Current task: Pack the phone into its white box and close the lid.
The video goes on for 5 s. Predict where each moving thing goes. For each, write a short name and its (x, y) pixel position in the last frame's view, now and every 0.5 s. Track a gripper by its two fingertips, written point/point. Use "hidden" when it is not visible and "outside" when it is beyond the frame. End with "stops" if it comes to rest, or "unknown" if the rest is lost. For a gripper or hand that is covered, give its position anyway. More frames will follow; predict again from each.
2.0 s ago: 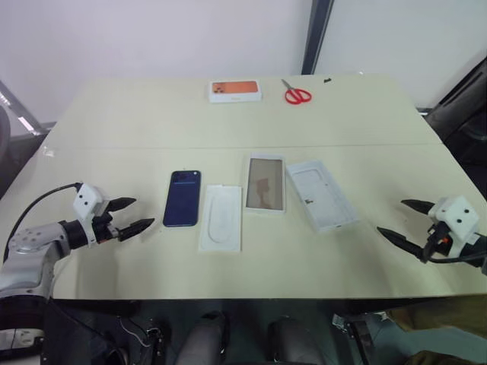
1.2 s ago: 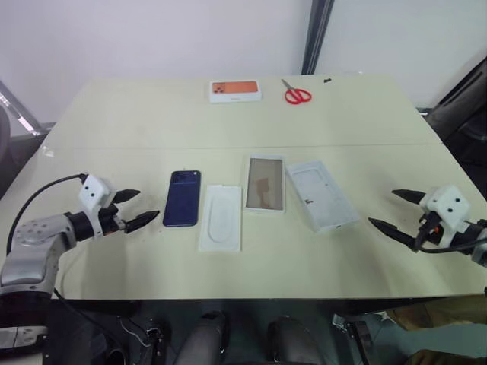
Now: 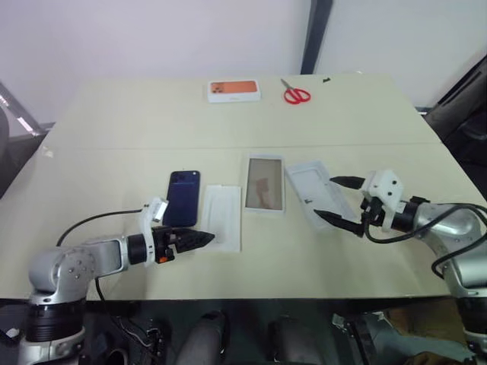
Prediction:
white insert tray: (221, 218) (221, 218) (223, 218) (225, 217) (208, 182) (218, 172) (224, 167) (234, 175) (241, 195) (245, 206) (245, 206)
white box base: (266, 184) (266, 184) (266, 184) (266, 184) (265, 184) (262, 184) (256, 197) (248, 208) stops
left gripper: (207, 236)/(215, 236) (201, 240)/(205, 237) (205, 241)/(209, 239) (208, 240)/(211, 239) (193, 206)/(195, 204) (203, 196)/(205, 195) (208, 192)/(210, 190) (217, 201)/(220, 200) (222, 208)/(225, 207) (215, 207)/(221, 206) (187, 182)/(198, 197)
right gripper: (330, 179)/(314, 211) (331, 176)/(314, 208) (331, 171)/(312, 202) (330, 173)/(311, 203) (284, 186)/(273, 218) (263, 204)/(259, 225) (258, 221)/(255, 230) (251, 221)/(249, 246) (280, 206)/(275, 229) (293, 193)/(286, 211) (264, 188)/(262, 194)

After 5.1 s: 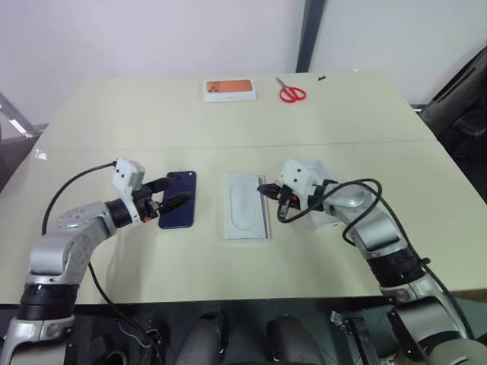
dark blue phone: (178, 199) (178, 199) (178, 199) (178, 199) (174, 200) (172, 202) (175, 201) (180, 198) (180, 198) (180, 198) (179, 177)
left gripper: (181, 177)/(193, 195) (168, 191)/(184, 208) (170, 190)/(186, 208) (171, 188)/(187, 206) (162, 187)/(178, 197) (159, 195)/(165, 193) (166, 197)/(172, 194) (180, 198)/(186, 195) (179, 202)/(184, 199) (178, 206)/(181, 204) (180, 187)/(183, 184)
right gripper: (258, 187)/(257, 190) (249, 194)/(248, 196) (244, 195)/(243, 197) (243, 192)/(242, 195) (231, 186)/(231, 189) (195, 200)/(195, 203) (187, 207)/(187, 210) (189, 208)/(189, 211) (191, 202)/(191, 205) (194, 195)/(193, 198) (228, 196)/(223, 223)

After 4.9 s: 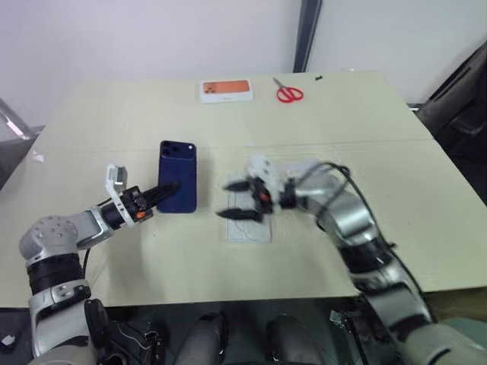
dark blue phone: (177, 176) (186, 178) (192, 179) (193, 179) (196, 171) (211, 179) (225, 188) (232, 191) (232, 191) (236, 191) (255, 194)
white insert tray: (248, 208) (246, 208) (249, 208) (242, 207) (231, 191) (231, 191) (231, 191) (232, 191) hidden hidden hidden
white box base: (248, 210) (246, 209) (249, 208) (242, 208) (231, 192) (231, 192) (231, 192) (232, 192) (232, 192) (236, 193) (255, 196)
white box lid with phone picture: (317, 193) (314, 192) (319, 193) (319, 193) (319, 193) (319, 193) (319, 193) (319, 193) (319, 193) (320, 193) (328, 193)
left gripper: (178, 186)/(181, 184) (186, 188)/(189, 185) (192, 189)/(195, 186) (193, 189)/(196, 186) (196, 180)/(199, 178) (211, 186)/(214, 184) (218, 189)/(222, 184) (211, 187)/(217, 178) (200, 188)/(203, 185) (216, 189)/(219, 185) (232, 192)/(234, 189)
right gripper: (223, 188)/(216, 214) (238, 219)/(237, 245) (240, 235)/(240, 255) (237, 238)/(237, 243) (222, 219)/(221, 222) (233, 200)/(229, 233) (260, 192)/(252, 221) (261, 191)/(254, 215) (263, 189)/(261, 195) (257, 187)/(257, 190) (276, 189)/(276, 192)

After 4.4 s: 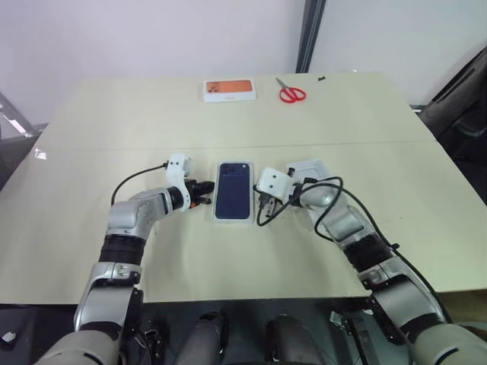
dark blue phone: (232, 191) (251, 194) (270, 197) (285, 199) stops
white box base: (232, 192) (251, 195) (270, 198) (285, 201) stops
white box lid with phone picture: (319, 193) (326, 193) (334, 193) (343, 192) (346, 188) (348, 185) (349, 182) (349, 182) (349, 182) (333, 171) (294, 144)
left gripper: (213, 188)/(215, 184) (229, 192)/(231, 188) (244, 195)/(247, 192) (253, 198)/(256, 196) (237, 194)/(242, 204) (221, 190)/(228, 211) (214, 189)/(223, 217) (223, 192)/(232, 221) (227, 194)/(239, 222) (227, 189)/(240, 216) (222, 178)/(236, 202)
right gripper: (253, 186)/(253, 189) (272, 188)/(272, 191) (291, 191)/(291, 193) (307, 191)/(307, 193) (316, 192)/(315, 194) (324, 193)/(322, 195) (331, 184)/(326, 195) (329, 174)/(323, 200) (329, 183)/(327, 197) (318, 178)/(317, 180) (285, 148)/(283, 150)

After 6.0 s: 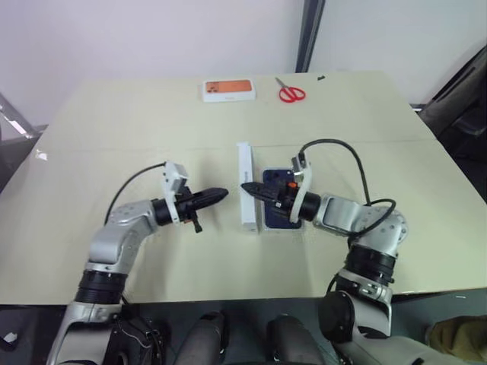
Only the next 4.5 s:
white box lid with phone picture: (247, 187) (262, 188) (275, 194) (280, 196) (284, 196) stops
left gripper: (227, 191)/(229, 192) (256, 190)/(258, 192) (249, 187)/(251, 190) (253, 194)/(255, 195) (257, 195)/(260, 196) (259, 189)/(261, 191) (256, 188)/(258, 190) (250, 184)/(254, 187) (244, 178)/(255, 188) (237, 172)/(256, 189)
right gripper: (243, 184)/(240, 186) (285, 162)/(282, 163) (303, 174)/(301, 176) (302, 181)/(301, 184) (303, 186)/(302, 188) (306, 186)/(305, 189) (307, 183)/(306, 185) (309, 176)/(306, 181) (307, 174)/(295, 190) (304, 173)/(284, 199)

